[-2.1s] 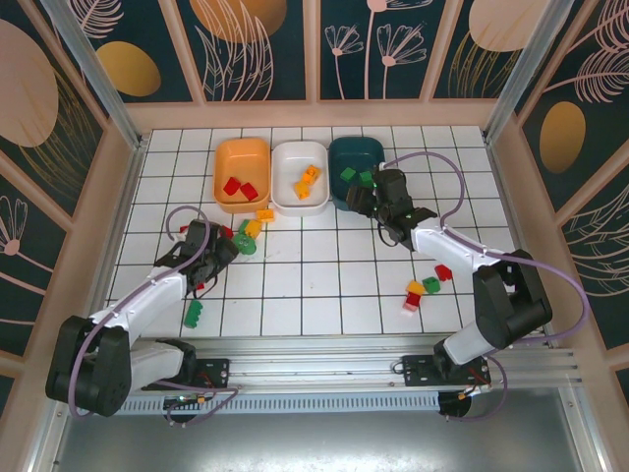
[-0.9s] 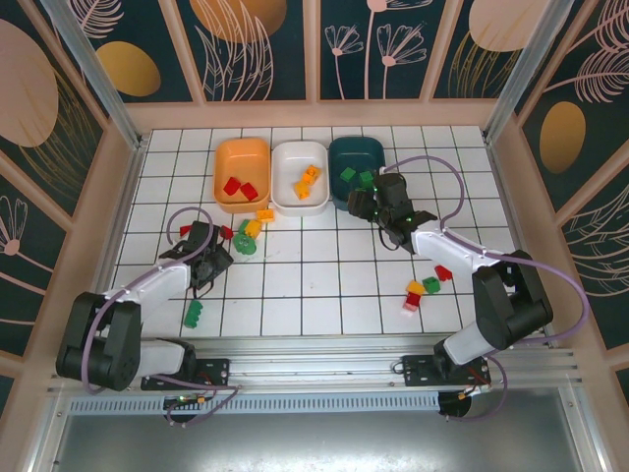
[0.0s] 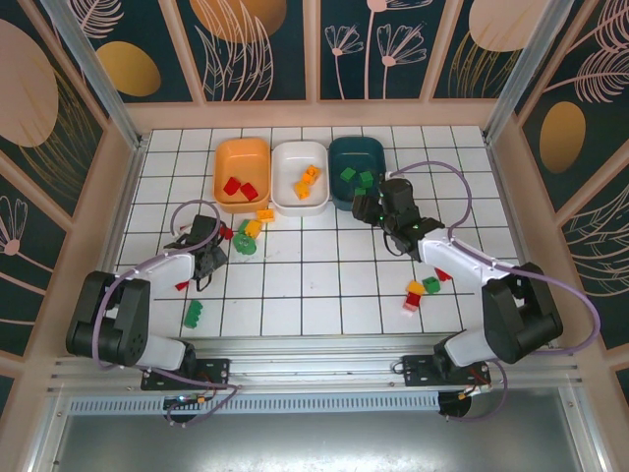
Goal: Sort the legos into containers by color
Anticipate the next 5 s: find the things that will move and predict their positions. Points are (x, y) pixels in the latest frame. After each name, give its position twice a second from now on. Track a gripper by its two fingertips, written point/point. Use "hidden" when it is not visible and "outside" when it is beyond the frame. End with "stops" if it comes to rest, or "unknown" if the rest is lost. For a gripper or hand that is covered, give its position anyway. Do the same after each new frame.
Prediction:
robot's left gripper: (201, 265)/(213, 257) (217, 237)/(226, 231) (290, 173)/(298, 170) (297, 167)/(316, 161) (230, 181)/(253, 168) (187, 234)/(211, 214) (191, 235)/(216, 215) (193, 230)/(217, 212) (230, 229)/(250, 219) (242, 222)/(261, 215) (245, 222)/(264, 216)
robot's right gripper: (360, 202)/(381, 206) (364, 200)/(385, 204) (369, 198)/(389, 203) (360, 204)/(382, 209) (303, 219)/(326, 216) (241, 247)/(262, 235) (235, 246)/(251, 237) (247, 256)/(258, 249) (323, 177)/(336, 176) (346, 176)/(364, 177) (360, 167)/(382, 169)

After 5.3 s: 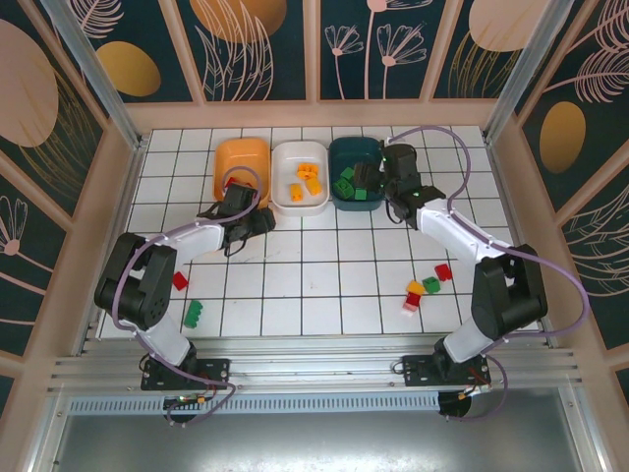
yellow lego brick: hidden hidden (266, 233) hidden hidden hidden (312, 180) (312, 179) stops
robot's left gripper: (250, 226)/(269, 221) (277, 234)/(295, 228) (258, 223)/(281, 221) (258, 229)/(274, 229) (259, 235)/(269, 234) (288, 174)/(298, 173) (286, 176)/(314, 174) (261, 216)/(284, 210) (254, 220)/(276, 216) (257, 215)/(278, 213) (262, 215)/(277, 214)
robot's right gripper: (362, 169)/(385, 172) (363, 175)/(386, 177) (363, 182)/(386, 184) (366, 182)/(388, 185) (368, 182)/(389, 185) (368, 184)/(389, 186) (370, 184)/(393, 187) (365, 192)/(388, 193) stops

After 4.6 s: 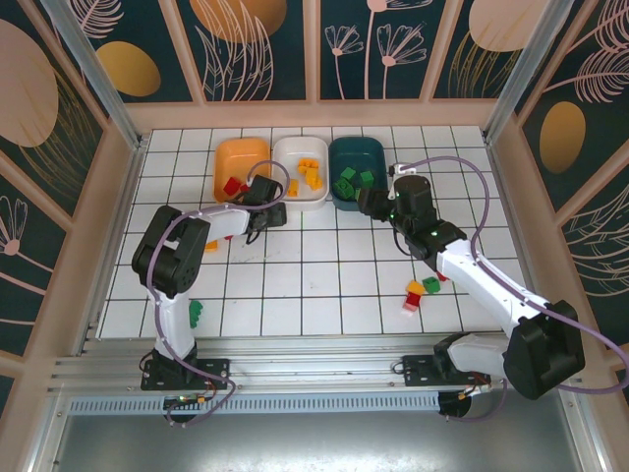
red lego brick: (412, 302) (412, 302) (412, 302) (412, 302) (412, 302) (412, 302) (412, 302) hidden hidden hidden (251, 196)
robot's left gripper: (258, 215)/(278, 214) (264, 216)/(277, 215) (269, 226)/(280, 226) (280, 197)/(292, 197) (288, 178)/(302, 176) (284, 165)/(309, 160) (268, 232)/(289, 224) (263, 225)/(285, 218) (218, 226)/(242, 209) (204, 256)/(222, 231) (209, 251)/(226, 228)
robot's right gripper: (365, 192)/(388, 194) (365, 193)/(388, 194) (363, 193)/(386, 195) (364, 194)/(387, 196) (393, 221)/(416, 227) (407, 252)/(431, 265) (402, 283)/(424, 299) (400, 298)/(407, 303) (339, 253)/(347, 255) (244, 182)/(252, 182) (240, 177)/(258, 176)

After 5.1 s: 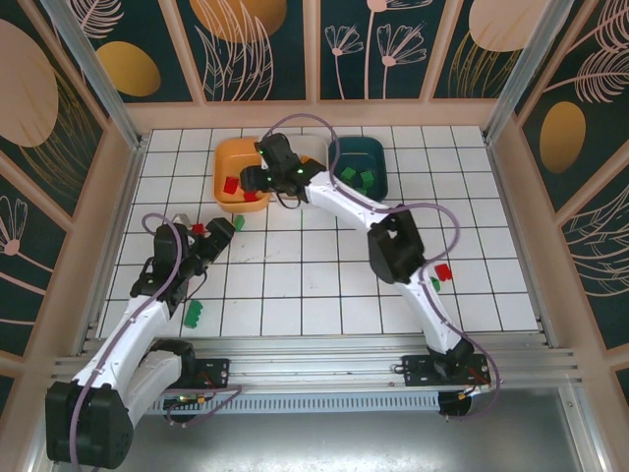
robot's left gripper: (212, 248)/(229, 226) (282, 251)/(304, 242) (290, 243)/(315, 235) (270, 236)/(298, 227) (230, 221)/(259, 205) (242, 234)/(269, 219) (230, 232)/(252, 215) (256, 232)/(277, 219) (317, 242)/(339, 240) (316, 236)/(339, 235) (308, 234)/(333, 233)
robot's right gripper: (246, 179)/(264, 178) (385, 235)/(410, 245) (402, 279)/(426, 295) (404, 285)/(424, 299) (408, 287)/(420, 294) (341, 227)/(353, 230) (287, 183)/(300, 184) (309, 180)/(332, 181) (436, 259)/(457, 281) (428, 280)/(440, 292) (420, 275)/(427, 283)

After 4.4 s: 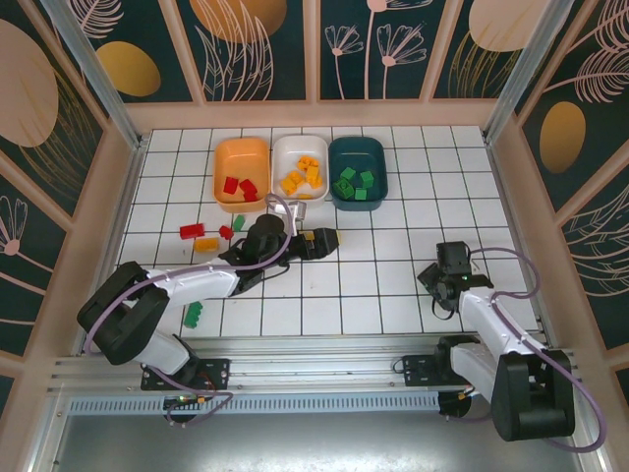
red lego brick: hidden hidden (443, 272) (443, 272) (437, 272) (422, 272) (407, 271) (398, 272) hidden hidden hidden
robot's left gripper: (317, 236)/(339, 235) (312, 236)/(336, 235) (255, 223)/(280, 209) (233, 234)/(259, 217) (263, 239)/(287, 228) (283, 249)/(308, 242) (284, 246)/(309, 239) (282, 238)/(308, 232) (257, 222)/(287, 213) (190, 242)/(209, 216) (194, 251)/(214, 226)
robot's right gripper: (427, 278)/(440, 293) (424, 277)/(432, 285) (390, 226)/(397, 232) (354, 167)/(372, 175) (436, 204)/(460, 226) (428, 250)/(449, 270) (395, 246)/(416, 262) (387, 265)/(405, 271) (369, 246)/(379, 248) (255, 181)/(264, 181) (239, 179)/(257, 175)

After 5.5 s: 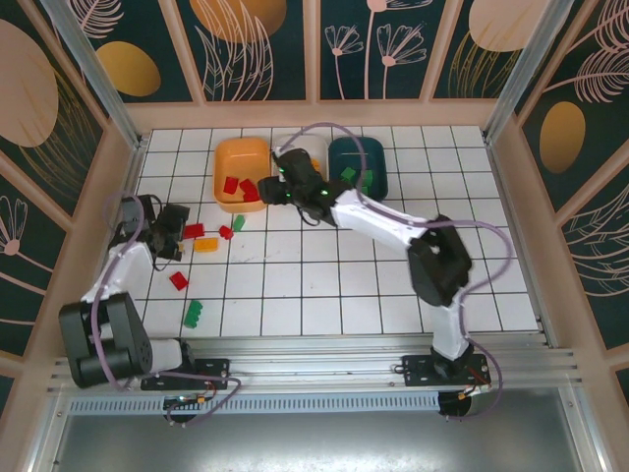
long red lego brick: (192, 231) (192, 231) (192, 231) (193, 232) (193, 197) (212, 177) (231, 178) (232, 185) (233, 192) stops
small red lego brick: (226, 232) (226, 232) (226, 232) (226, 232) (226, 232) (226, 232) (226, 232) hidden hidden (229, 231) (240, 224)
small green lego brick: (239, 223) (239, 223) (239, 223) (239, 223) (239, 223) (239, 223) (239, 223) (239, 223) (239, 223) (242, 222) (255, 215)
robot's left gripper: (181, 244)/(187, 216) (185, 234)/(187, 211) (190, 245)/(192, 224) (191, 241)/(192, 228) (182, 217)/(182, 208) (215, 172)/(218, 164) (221, 171)/(234, 150) (213, 229)/(222, 212) (227, 249)/(231, 238) (223, 235)/(227, 223) (225, 240)/(229, 229)
robot's right gripper: (265, 186)/(285, 181) (339, 209)/(359, 209) (356, 207)/(377, 209) (359, 208)/(379, 210) (359, 210)/(379, 213) (351, 217)/(370, 219) (347, 222)/(367, 223) (343, 221)/(364, 223) (344, 222)/(364, 223) (344, 225)/(364, 226) (345, 228)/(365, 229)

